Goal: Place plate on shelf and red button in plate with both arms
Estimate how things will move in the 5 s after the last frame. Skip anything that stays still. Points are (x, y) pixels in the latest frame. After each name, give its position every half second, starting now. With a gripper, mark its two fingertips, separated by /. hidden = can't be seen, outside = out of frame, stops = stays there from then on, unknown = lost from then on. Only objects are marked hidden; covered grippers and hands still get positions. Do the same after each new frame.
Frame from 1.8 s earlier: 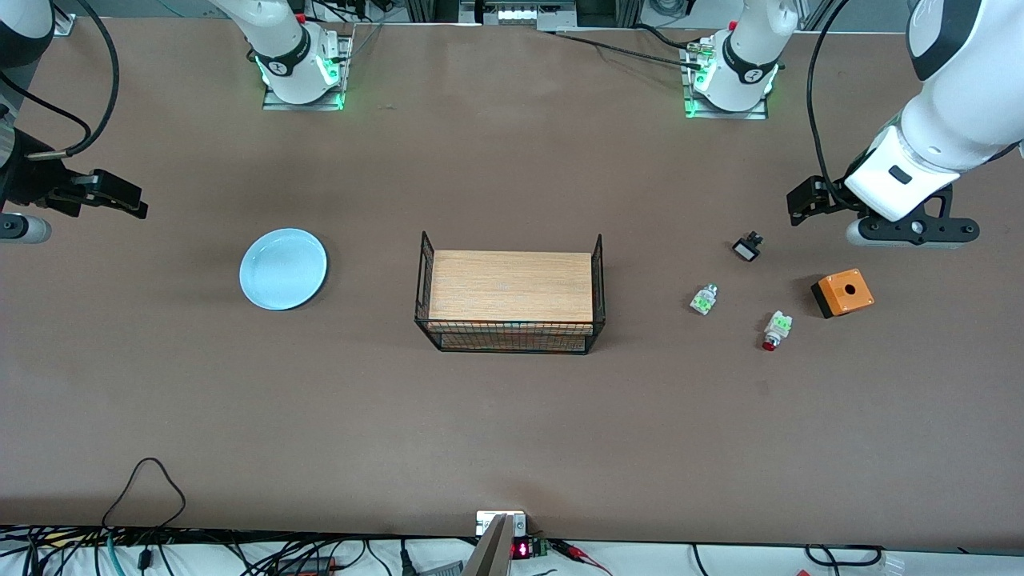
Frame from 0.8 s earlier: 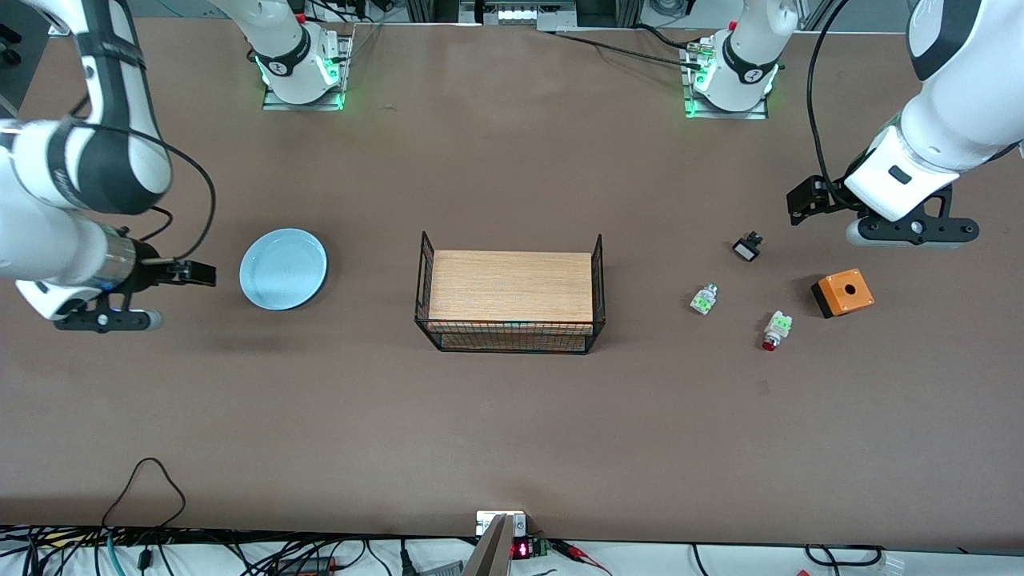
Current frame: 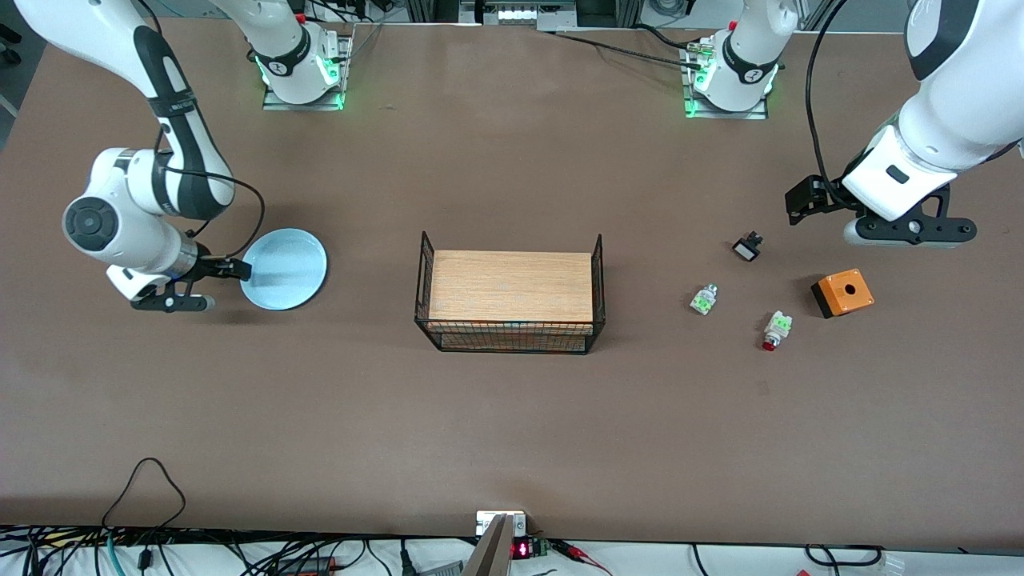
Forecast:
light blue plate: (283, 269) (283, 269) (283, 269) (284, 262) (274, 254) (272, 241) (311, 225) (373, 223) (424, 237) (475, 251) (505, 265)
robot's right gripper: (199, 275)/(243, 277) (214, 263)/(256, 264) (229, 258)/(260, 259) (244, 259)/(250, 259) (232, 253)/(235, 253) (213, 231)/(217, 232) (256, 204)/(260, 205) (352, 177)/(355, 180) (432, 201)/(434, 204) (469, 213)/(472, 216) (475, 226)/(478, 229)

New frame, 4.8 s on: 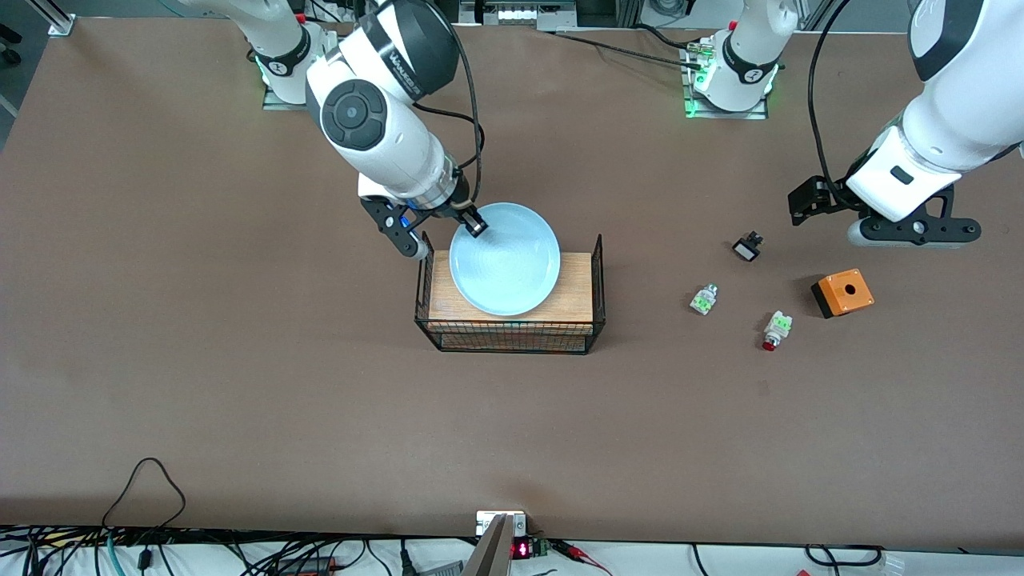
light blue plate: (504, 259) (507, 273) (514, 278) stops
red button with white-green body: (776, 330) (776, 330) (776, 330) (776, 330) (776, 330) (776, 330) (776, 330) (776, 330) hidden (765, 333) (700, 298)
robot's left gripper: (796, 220)/(857, 221) (796, 220)/(857, 221) (795, 219)/(857, 221) (795, 219)/(857, 221) (799, 235)/(857, 234) (776, 276)/(828, 284) (772, 310)/(815, 333) (759, 319)/(797, 342) (764, 325)/(783, 337) (771, 336)/(789, 347) (755, 307)/(774, 320)
robot's right gripper: (472, 219)/(475, 222) (475, 234)/(477, 237) (473, 240)/(478, 245) (451, 235)/(481, 261) (399, 199)/(444, 225) (261, 218)/(320, 232) (101, 240)/(167, 241) (86, 227)/(151, 225) (91, 207)/(154, 205) (94, 208)/(157, 206) (100, 211)/(163, 208)

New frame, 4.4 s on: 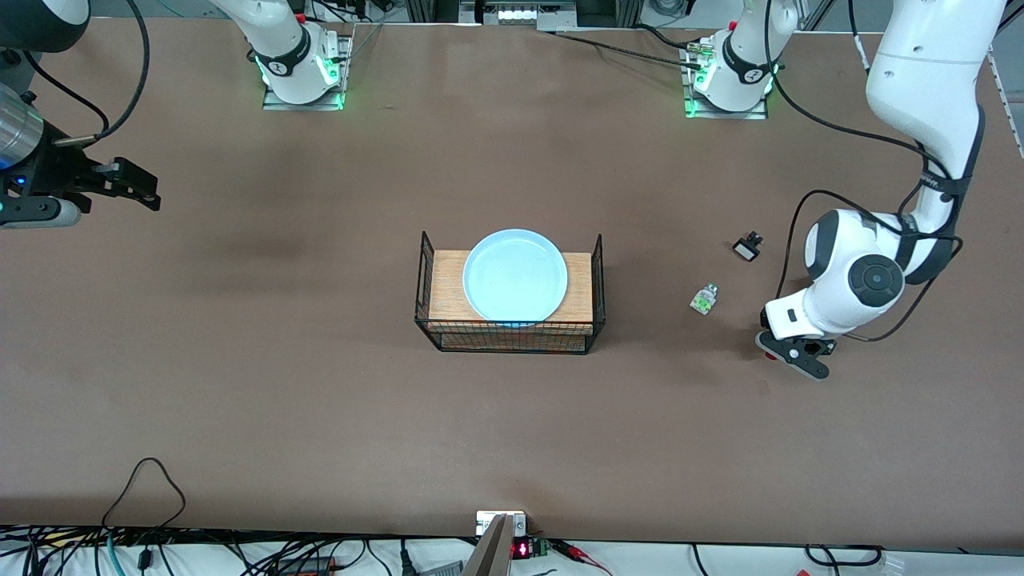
red button with white-green body: (776, 339) (711, 304) (647, 269) (595, 242) hidden hidden (517, 283) stops
robot's left gripper: (770, 335)/(787, 345) (761, 315)/(780, 327) (689, 268)/(710, 276) (562, 226)/(585, 229) (503, 260)/(523, 261) (505, 277)/(529, 279) (502, 260)/(551, 265) (605, 219)/(661, 229) (760, 241)/(821, 250) (813, 217)/(875, 221) (808, 212)/(869, 217)

